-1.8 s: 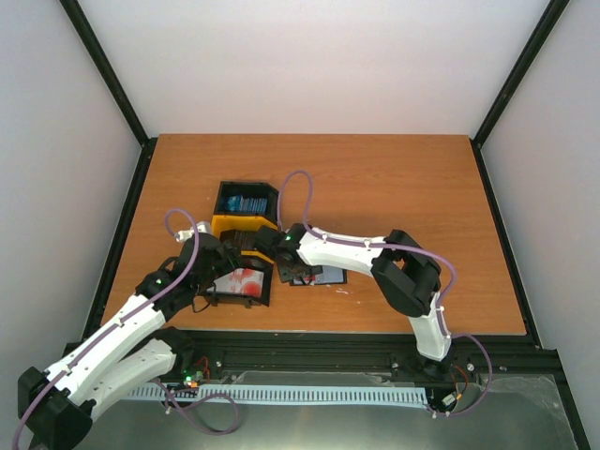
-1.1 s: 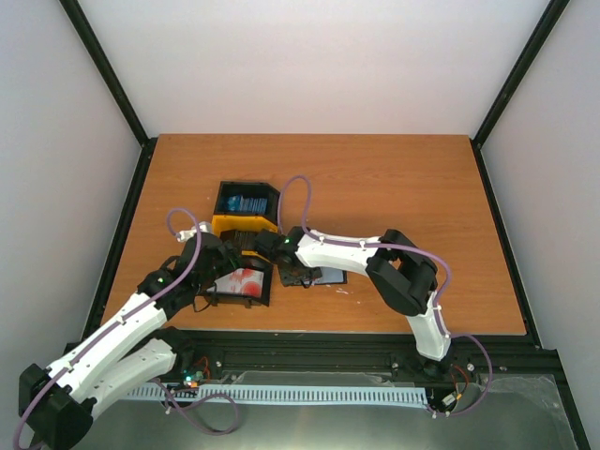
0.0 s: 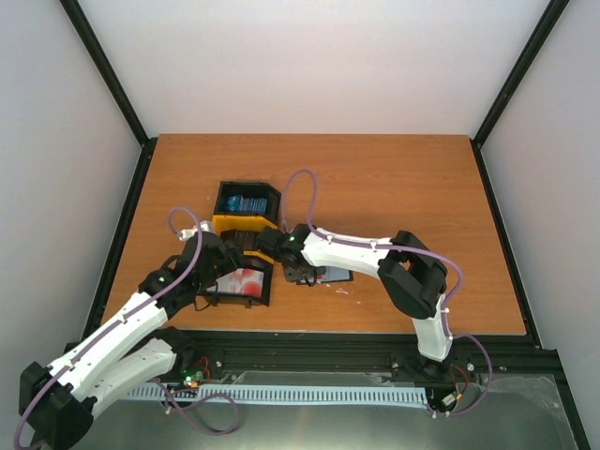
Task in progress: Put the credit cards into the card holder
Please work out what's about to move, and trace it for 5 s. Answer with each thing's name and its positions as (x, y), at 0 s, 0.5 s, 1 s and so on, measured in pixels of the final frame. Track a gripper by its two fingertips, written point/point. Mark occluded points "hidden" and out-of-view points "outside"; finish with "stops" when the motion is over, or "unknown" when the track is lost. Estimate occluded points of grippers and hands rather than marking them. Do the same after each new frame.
red and white credit card: (315, 268) (314, 268) (312, 267) (312, 267) (313, 267) (313, 267) (314, 267) (317, 267) (326, 267) (333, 266) (339, 266)
red and white credit card: (251, 282) (251, 282) (251, 282) (249, 282) (245, 283) (243, 283) stops
robot's left gripper: (220, 256)/(240, 246) (265, 261)/(272, 260) (291, 259)/(293, 259) (299, 268)/(299, 268) (295, 271)/(295, 271) stops
robot's right gripper: (300, 271)/(316, 267) (307, 270)/(327, 269) (302, 260)/(323, 260) (303, 262)/(324, 262) (303, 265)/(324, 265) (302, 266)/(324, 265) (300, 267)/(324, 264) (307, 265)/(329, 262) (318, 262)/(341, 258) (319, 261)/(342, 258) (328, 263)/(346, 261)

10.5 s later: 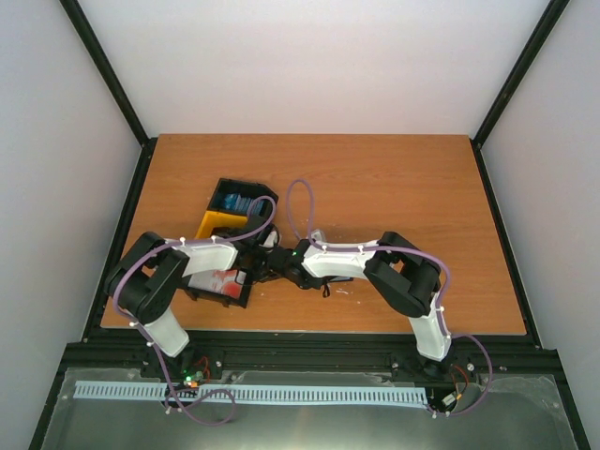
robot's left gripper: (289, 273)/(289, 273) (287, 273)/(287, 273) (289, 272)/(290, 272) (290, 272)/(290, 272) (290, 272)/(290, 272) (289, 272)/(289, 272) (288, 271)/(288, 271) (285, 259)/(289, 257) (249, 241)/(265, 237) (225, 290)/(240, 284) (218, 287)/(236, 278)
robot's right gripper: (335, 263)/(341, 260) (335, 261)/(336, 261) (326, 256)/(326, 256) (316, 260)/(316, 259) (319, 259)/(320, 259) (327, 262)/(338, 261) (332, 259)/(349, 257) (310, 259)/(326, 257) (301, 241)/(318, 239) (303, 242)/(319, 239) (307, 244)/(323, 241)

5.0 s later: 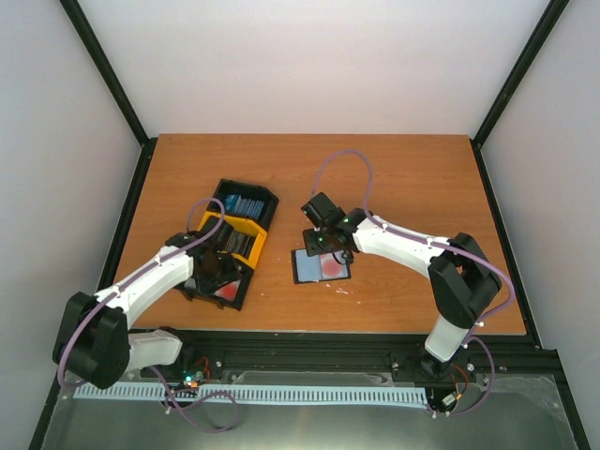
red and white credit card: (230, 285) (230, 285) (230, 285) (239, 282) (242, 282) (240, 282) (240, 282) (240, 281) (240, 265) (267, 219) (291, 194)
robot's left gripper: (218, 287)/(236, 277) (218, 286)/(237, 277) (220, 285)/(232, 279) (231, 282)/(242, 277) (238, 281)/(243, 279) (245, 283)/(251, 280) (247, 289)/(255, 285) (244, 280)/(244, 279) (236, 267)/(236, 266) (265, 213)/(265, 213) (287, 193)/(287, 193)
robot's right gripper: (307, 245)/(324, 241) (311, 246)/(328, 243) (309, 244)/(326, 241) (310, 243)/(326, 240) (310, 245)/(326, 242) (311, 245)/(327, 242) (312, 247)/(328, 244) (312, 247)/(329, 244) (311, 242)/(327, 240) (302, 203)/(316, 204) (303, 197)/(307, 198)

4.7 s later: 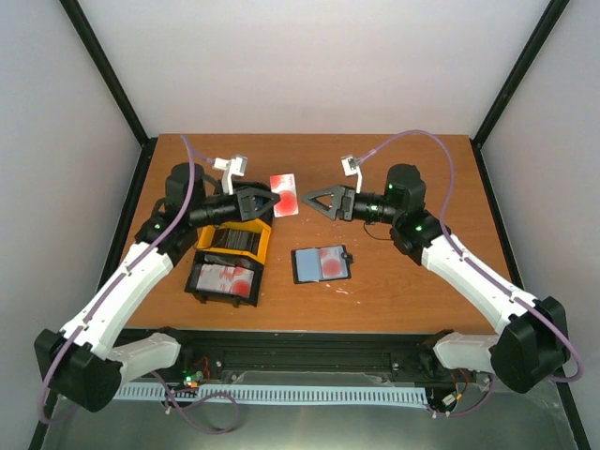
red and white credit card: (284, 195) (295, 194) (313, 212) (329, 254) (329, 258) (326, 261) (324, 262) (318, 263) (313, 264) stops
robot's left gripper: (278, 198)/(279, 198) (291, 195)/(291, 195) (280, 204)/(295, 202) (284, 258)/(304, 256) (286, 266)/(299, 265) (290, 269)/(297, 268) stops
robot's right gripper: (303, 198)/(311, 198) (303, 194)/(306, 195) (320, 201)/(320, 201) (334, 258)/(334, 258) (331, 255)/(331, 255) (328, 259)/(328, 259) (325, 260)/(326, 260) (322, 262)/(323, 262) (314, 264)/(315, 264) (314, 260)/(321, 263) (316, 264)/(320, 266)

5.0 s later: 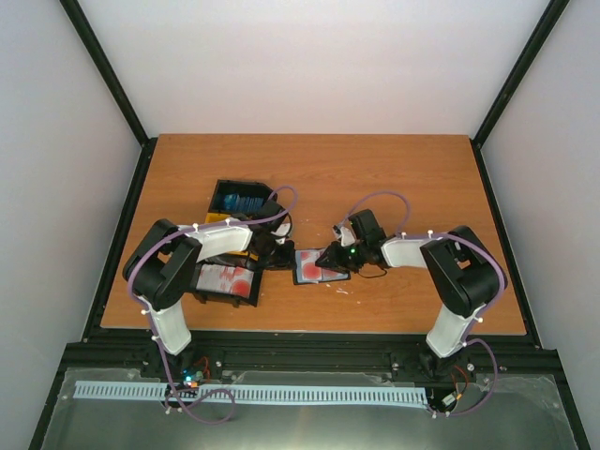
red and white credit card: (311, 265) (308, 265) hidden hidden hidden hidden hidden hidden hidden hidden (337, 262)
robot's left gripper: (292, 269)/(296, 268) (292, 269)/(296, 269) (282, 249)/(287, 248) (247, 234)/(253, 230) (246, 240)/(252, 236) (247, 241)/(253, 237) (248, 242)/(253, 238) (251, 243)/(257, 240) (251, 243)/(257, 241) (252, 244)/(258, 241) (247, 242)/(259, 237)
robot's right gripper: (316, 264)/(320, 266) (312, 264)/(318, 266) (306, 255)/(326, 253) (298, 273)/(320, 264) (299, 281)/(319, 269) (303, 275)/(323, 264) (308, 268)/(328, 257) (315, 269)/(333, 259) (324, 269)/(338, 261) (333, 260)/(346, 255) (320, 254)/(337, 249)

